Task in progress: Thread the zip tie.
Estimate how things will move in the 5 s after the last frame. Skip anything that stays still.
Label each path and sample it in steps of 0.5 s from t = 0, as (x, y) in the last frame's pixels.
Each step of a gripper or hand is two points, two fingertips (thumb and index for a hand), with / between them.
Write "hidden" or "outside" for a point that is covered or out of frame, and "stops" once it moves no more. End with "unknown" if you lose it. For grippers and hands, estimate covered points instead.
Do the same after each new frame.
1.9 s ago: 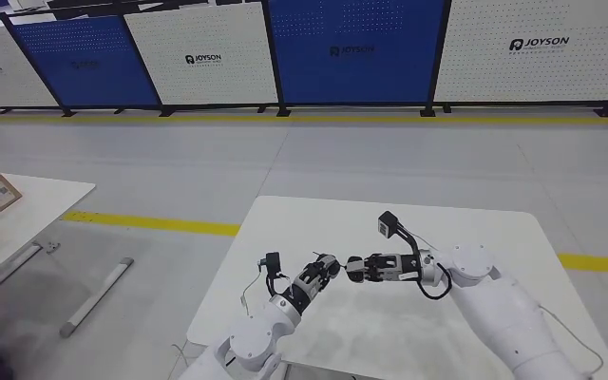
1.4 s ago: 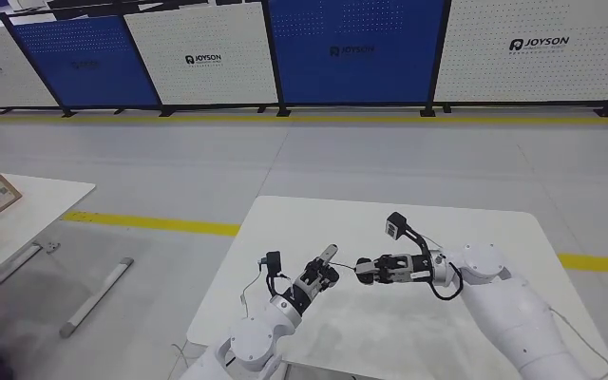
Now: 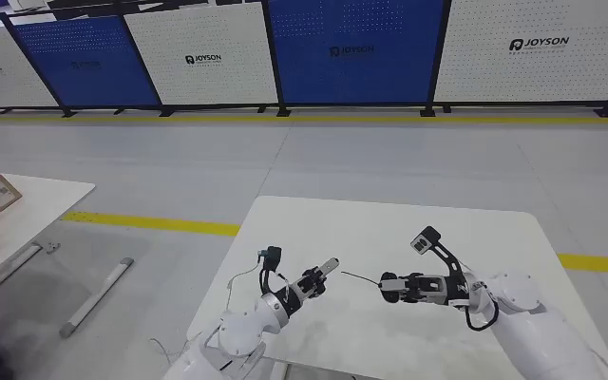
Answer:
black zip tie: (363, 277) (361, 279) (354, 289) (358, 282) (356, 280) (354, 277) (349, 278) stops
robot's left gripper: (319, 279)/(339, 259) (324, 290)/(337, 268) (320, 287)/(325, 258) (320, 287)/(325, 258) (327, 290)/(332, 262) (338, 293)/(339, 261) (340, 285)/(339, 255) (341, 282)/(342, 252) (343, 275)/(344, 263) (347, 285)/(349, 272) (351, 298)/(352, 282)
robot's right gripper: (378, 286)/(378, 286) (375, 285)/(374, 286) (369, 296)/(369, 296) (373, 289)/(373, 290) (370, 287)/(370, 287) (370, 284)/(370, 284) (362, 284)/(362, 285) stops

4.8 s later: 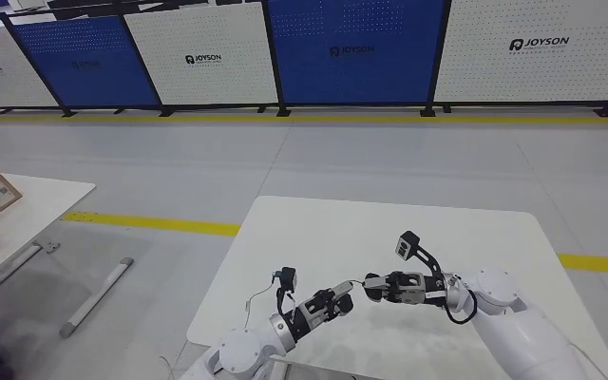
black zip tie: (348, 280) (348, 279) (348, 278) (348, 278) (348, 277) (348, 276) (348, 276) (348, 276) (347, 275) (341, 272) (335, 272)
robot's left gripper: (350, 294)/(352, 281) (340, 290)/(334, 265) (342, 284)/(333, 256) (346, 284)/(340, 256) (348, 280)/(347, 262) (349, 274)/(349, 268) (351, 273)/(351, 268) (352, 277)/(352, 270) (352, 273)/(352, 273) (343, 267)/(343, 267) (334, 267)/(334, 267)
robot's right gripper: (361, 284)/(361, 285) (361, 284)/(361, 285) (361, 284)/(361, 285) (361, 284)/(361, 285) (361, 284)/(361, 285) (361, 284)/(361, 285) (361, 284)/(361, 285) (361, 284)/(361, 285) (361, 284)/(361, 285) (376, 271)/(368, 290) (414, 267)/(390, 294)

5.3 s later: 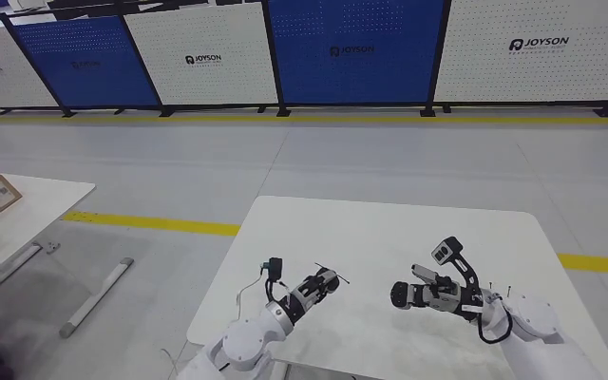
black zip tie: (332, 273) (328, 286) (331, 276) (331, 278) (332, 283) (333, 283) (337, 284) (340, 281) (343, 277) stops
robot's left gripper: (336, 270)/(336, 270) (331, 287)/(332, 287) (334, 272)/(334, 272) (335, 273)/(335, 273) (336, 280)/(337, 280) (340, 280)/(340, 279) (341, 283)/(341, 283) (347, 288)/(347, 288) (349, 289)/(349, 288) (350, 272)/(350, 271) (350, 272)/(350, 271)
robot's right gripper: (414, 267)/(390, 294) (414, 267)/(390, 294) (414, 267)/(390, 294) (414, 267)/(390, 294) (414, 267)/(390, 294) (414, 267)/(390, 294) (414, 267)/(390, 294) (414, 267)/(390, 294) (414, 267)/(390, 294) (414, 267)/(390, 294) (398, 276)/(393, 302)

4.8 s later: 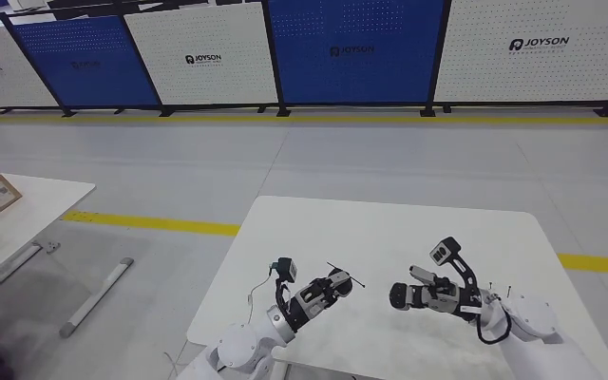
robot's right gripper: (411, 268)/(388, 296) (408, 275)/(412, 303) (403, 286)/(424, 307) (430, 274)/(455, 298) (472, 279)/(513, 302) (479, 274)/(526, 301) (468, 276)/(521, 298) (466, 279)/(520, 297) (464, 280)/(519, 296) (475, 289)/(509, 298) (489, 297)/(498, 299)

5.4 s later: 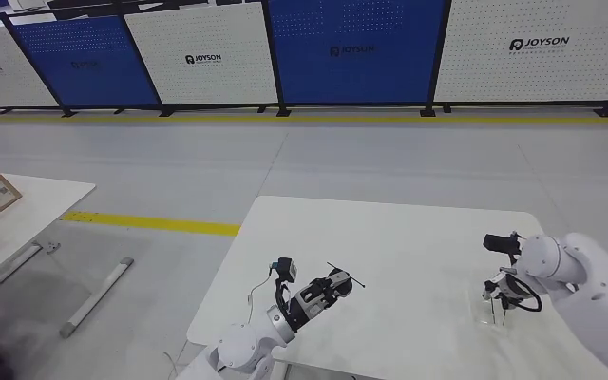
black zip tie: (346, 275) (346, 275) (346, 275) (346, 275) (346, 275) (346, 275) (346, 275) (346, 275) (349, 271) (353, 268) (356, 265)
black zip tie: (492, 303) (492, 303) (492, 303) (493, 299) (496, 290) (494, 301) (487, 286) (459, 283) stops
robot's left gripper: (350, 272)/(350, 271) (350, 272)/(350, 271) (350, 272)/(350, 271) (350, 272)/(350, 271) (350, 272)/(350, 271) (350, 272)/(350, 271) (350, 272)/(350, 271) (350, 272)/(350, 271) (350, 272)/(350, 271) (360, 265)/(360, 265) (361, 263)/(361, 263)
robot's right gripper: (481, 296)/(502, 301) (480, 299)/(501, 303) (480, 300)/(498, 304) (489, 302)/(489, 302) (489, 291)/(489, 291) (491, 300)/(492, 300) (485, 284)/(485, 285) (456, 280)/(457, 280) stops

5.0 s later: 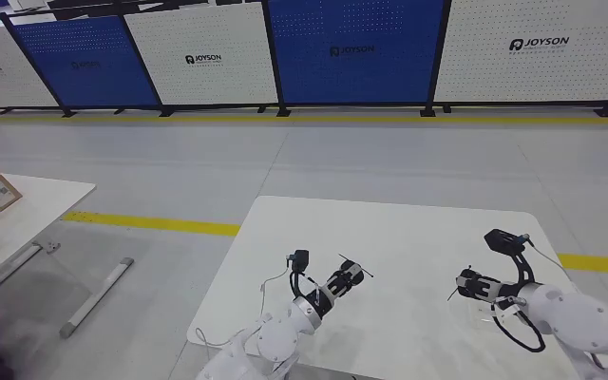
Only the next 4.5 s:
black zip tie: (459, 283) (457, 282) (454, 280) (457, 282) (459, 285) (452, 292) (425, 294) (418, 293) (415, 292) (412, 291)
robot's right gripper: (456, 280)/(457, 280) (456, 280)/(457, 280) (451, 276)/(451, 276) (449, 282)/(449, 282) (462, 280)/(462, 280) (451, 285)/(451, 285) (425, 287)/(425, 287) (415, 286)/(416, 286) (406, 291)/(406, 292) (412, 281)/(412, 281)

